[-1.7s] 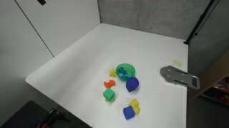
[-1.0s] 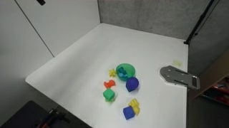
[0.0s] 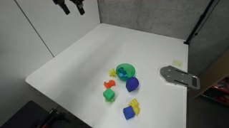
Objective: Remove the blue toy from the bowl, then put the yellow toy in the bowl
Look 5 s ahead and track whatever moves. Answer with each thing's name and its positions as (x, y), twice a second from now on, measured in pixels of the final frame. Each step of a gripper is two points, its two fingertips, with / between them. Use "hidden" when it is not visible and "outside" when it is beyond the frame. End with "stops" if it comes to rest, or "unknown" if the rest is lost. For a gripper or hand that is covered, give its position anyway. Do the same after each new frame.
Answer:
gripper: (83, 15)/(70, 14) (98, 29)/(86, 25) (110, 42)/(99, 38) (118, 54)/(109, 48) (121, 57)/(113, 52) (121, 57)/(114, 51) (125, 64)/(118, 57) (127, 70)/(120, 64) (128, 74)/(121, 68) (129, 76)/(122, 71) (129, 76)/(122, 71)

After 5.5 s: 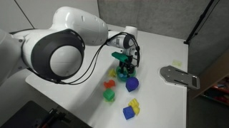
light blue toy: (123, 75) (123, 74) (123, 73) (119, 67) (113, 59) (106, 51) (103, 54) (102, 62) (104, 73) stops
gripper: (128, 77)/(122, 73) (127, 77)/(124, 76) (127, 73)/(126, 73) (126, 66)/(125, 65) (121, 54)/(120, 53) (109, 48)/(109, 48) (106, 52)/(105, 52) (105, 57)/(103, 57) (106, 60)/(99, 57) (114, 62)/(105, 57) (117, 68)/(109, 63)

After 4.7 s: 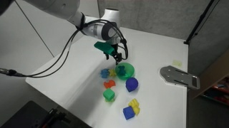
yellow star-shaped toy: (113, 73) (113, 73) (113, 73) (113, 73) (113, 73) (112, 72) (112, 68) (112, 64) (114, 63) (120, 67) (126, 71)
gripper: (117, 65)/(108, 60) (116, 69)/(110, 63) (113, 71)/(108, 64) (113, 74)/(109, 66) (114, 75)/(111, 68) (114, 74)/(111, 67) (113, 72)/(112, 68) (112, 67)/(110, 64) (113, 59)/(112, 57) (123, 59)/(122, 56) (129, 64)/(126, 57)

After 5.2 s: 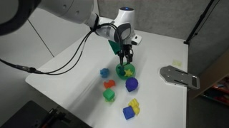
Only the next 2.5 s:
gripper: (128, 64)/(124, 56) (128, 61)/(122, 55) (127, 59)/(117, 54) (119, 55)/(107, 51) (107, 49)/(93, 43) (100, 45)/(85, 38)

